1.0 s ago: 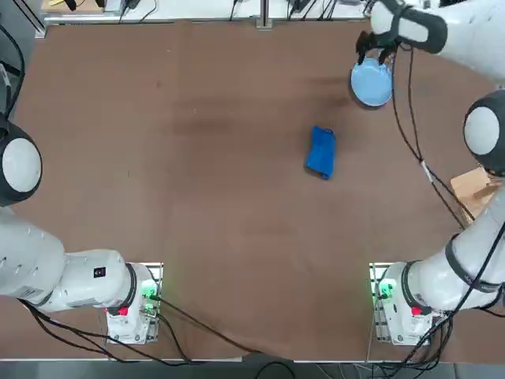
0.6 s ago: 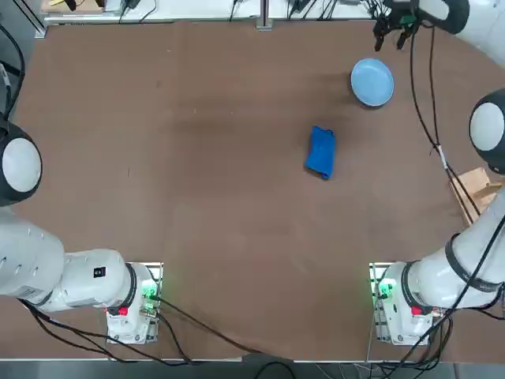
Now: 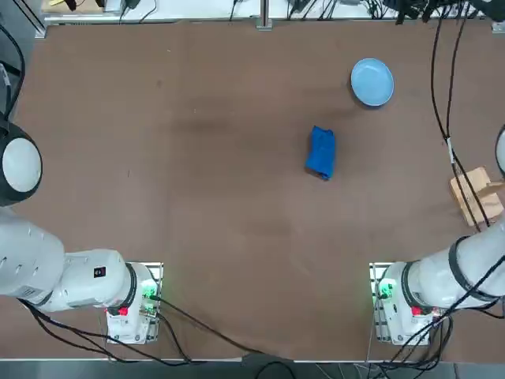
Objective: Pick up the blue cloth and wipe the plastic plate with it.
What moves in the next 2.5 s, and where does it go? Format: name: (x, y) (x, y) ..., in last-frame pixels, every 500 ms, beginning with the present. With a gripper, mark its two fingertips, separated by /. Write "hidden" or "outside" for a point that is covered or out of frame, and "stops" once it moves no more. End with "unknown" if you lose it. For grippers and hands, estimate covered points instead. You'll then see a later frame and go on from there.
right gripper: (398, 24)/(425, 22) (407, 25)/(434, 24) (409, 24)/(437, 24) (411, 20)/(440, 21) stops

